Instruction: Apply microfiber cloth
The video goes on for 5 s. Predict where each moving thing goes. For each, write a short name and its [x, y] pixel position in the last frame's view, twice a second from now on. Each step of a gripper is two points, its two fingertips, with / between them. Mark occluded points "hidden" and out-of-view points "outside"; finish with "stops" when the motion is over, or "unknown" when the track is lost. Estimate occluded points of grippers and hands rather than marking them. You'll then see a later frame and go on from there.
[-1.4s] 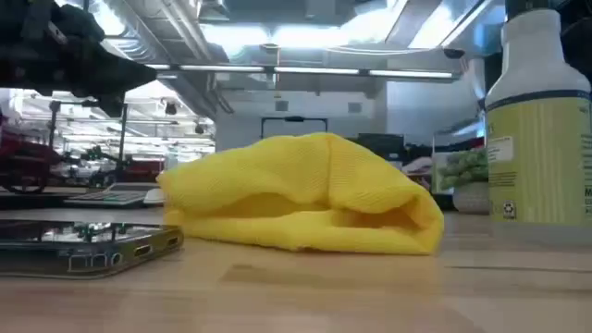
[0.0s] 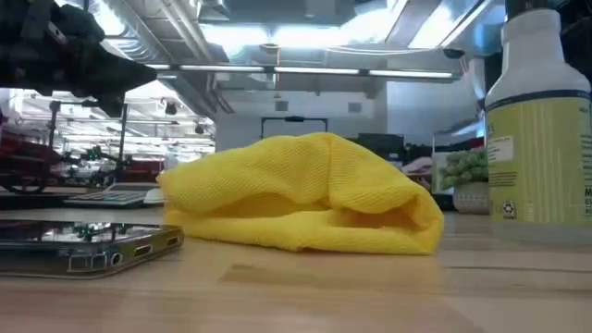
right gripper: outside outside outside outside outside outside outside [213, 77]/[231, 67] [244, 126]/[259, 116] [276, 176]/[287, 166] [301, 182]/[308, 174]

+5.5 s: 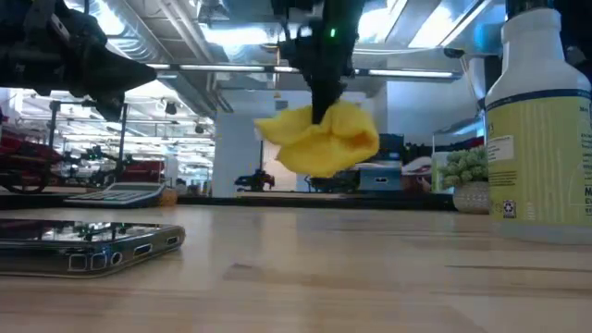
yellow microfiber cloth: [319, 138] [312, 166] [306, 195] [304, 201] [304, 201] hidden hidden hidden hidden [304, 201] [304, 201]
smartphone in clear case: [72, 246] [72, 246] [72, 246] [72, 246] [72, 246] [72, 246] [72, 246] [80, 229] [101, 177] [128, 119] [158, 74]
left gripper: [156, 74]/[153, 72] [150, 73]/[141, 84] [143, 72]/[129, 96] [99, 123]/[110, 125] [44, 164]/[85, 143] outside outside [0, 228]/[52, 184] [6, 220]/[62, 182] [36, 188]/[82, 160] [92, 116]/[125, 110]
right gripper: [316, 123]/[321, 118] [302, 88]/[300, 81] [288, 53]/[280, 43] [239, 117]/[223, 88] [198, 193]/[175, 143] [171, 235]/[141, 163] [154, 261]/[120, 176] [149, 260]/[118, 176] [135, 237]/[125, 168] [129, 177]/[147, 136] [153, 111]/[167, 84]

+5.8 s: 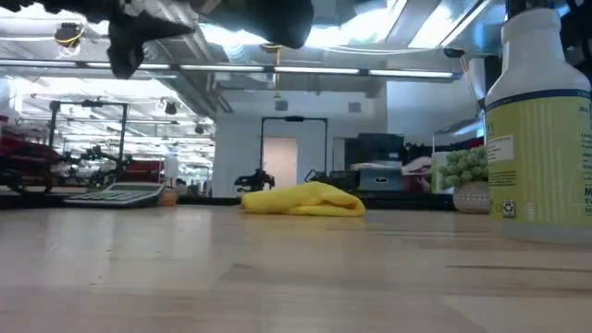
smartphone in clear case: [205, 2] hidden hidden hidden hidden hidden [241, 30] [277, 90] [311, 117] [360, 125] [385, 130]
spray bottle with green label: [540, 125] [540, 125] [540, 125] [540, 125] [540, 125] [540, 125] [540, 125] [540, 125] [540, 125] [537, 125] [521, 123]
left gripper: [180, 0]/[193, 31] [196, 0]/[206, 27] [211, 0]/[219, 24] [219, 0]/[224, 9] [219, 0]/[223, 0] [222, 1]/[225, 2] [252, 15]/[249, 21] [296, 68]/[290, 71] [332, 91]/[326, 92] [379, 96]/[372, 98] [405, 100]/[397, 101]
right gripper: [190, 5]/[199, 0] [182, 8]/[195, 0] [174, 12]/[191, 0] [179, 5]/[195, 0] outside outside outside outside outside outside [564, 176]/[545, 153]

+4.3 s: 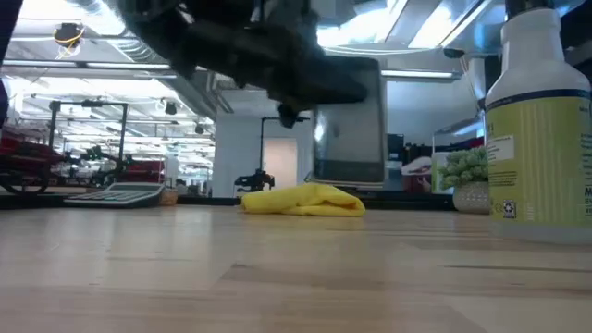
smartphone in clear case: [348, 122] [379, 129] [387, 129] [378, 119] [371, 114] [371, 114] [371, 114] [366, 114] [354, 105] [356, 105] [361, 99]
spray bottle with green label: [540, 125] [533, 125] [493, 117] [471, 117] stops
left gripper: [367, 93]/[361, 95] [397, 100]/[390, 101] [409, 96]/[402, 97] [401, 87]/[395, 89] [394, 84]/[388, 86] [395, 83]/[388, 86] [395, 84]/[388, 86] [389, 84]/[383, 87] [371, 81]/[366, 83] [372, 81]/[366, 84] [375, 75]/[370, 78]
right gripper: outside [575, 176]/[555, 153] [531, 178]/[515, 153] [515, 127]/[492, 104] [514, 88]/[489, 69] [506, 73]/[488, 68] [508, 52]/[488, 70] [510, 40]/[488, 69] [520, 20]/[485, 61] [491, 7]/[466, 45] [455, 8]/[427, 43]

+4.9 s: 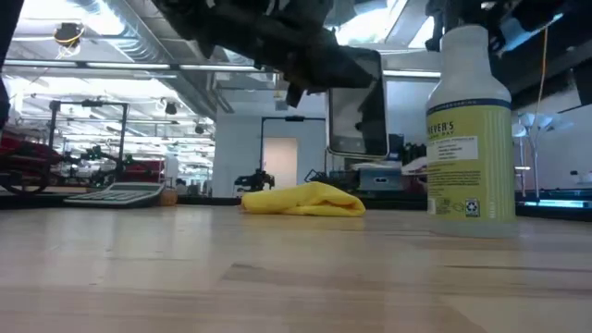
smartphone in clear case: [357, 105] [376, 71] [391, 63] [395, 59] [360, 58] [335, 51] [331, 26] [299, 94] [287, 152] [289, 162] [285, 174]
left gripper: [373, 81]/[367, 84] [386, 49]/[380, 53] [398, 42]/[392, 46] [402, 38]/[396, 42] [374, 39]/[367, 43] [354, 33]/[348, 37] [349, 10]/[342, 12] [330, 72]/[321, 75] [328, 131]/[317, 137] [324, 149]/[312, 155] [310, 165]/[297, 173]
right gripper: [458, 7]/[427, 44] [442, 10]/[425, 35] [437, 11]/[427, 30] [434, 13]/[428, 32] [438, 10]/[437, 45] [442, 7]/[443, 54] stops

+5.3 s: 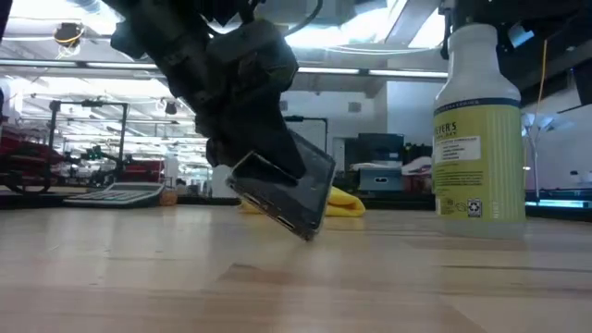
smartphone in clear case: [282, 180] [274, 181] [273, 189] [276, 210] [278, 224] [279, 224] [287, 224] [299, 225] stops
left gripper: [302, 175]/[289, 184] [280, 187]/[265, 200] [263, 193]/[250, 208] [247, 199]/[239, 203] [235, 189]/[230, 186] [226, 193]/[224, 189] [224, 214]/[227, 205] [239, 179]/[248, 162] [234, 163]/[246, 143] [220, 162]/[232, 142] [216, 162]/[228, 142]
right gripper: [442, 7]/[443, 54] [462, 1]/[442, 48] [519, 0]/[484, 39] [540, 3]/[500, 37] [535, 6]/[502, 22] [518, 10]/[498, 0] [514, 15]/[495, 0] outside outside [318, 161]/[313, 152] [313, 203]/[314, 190]

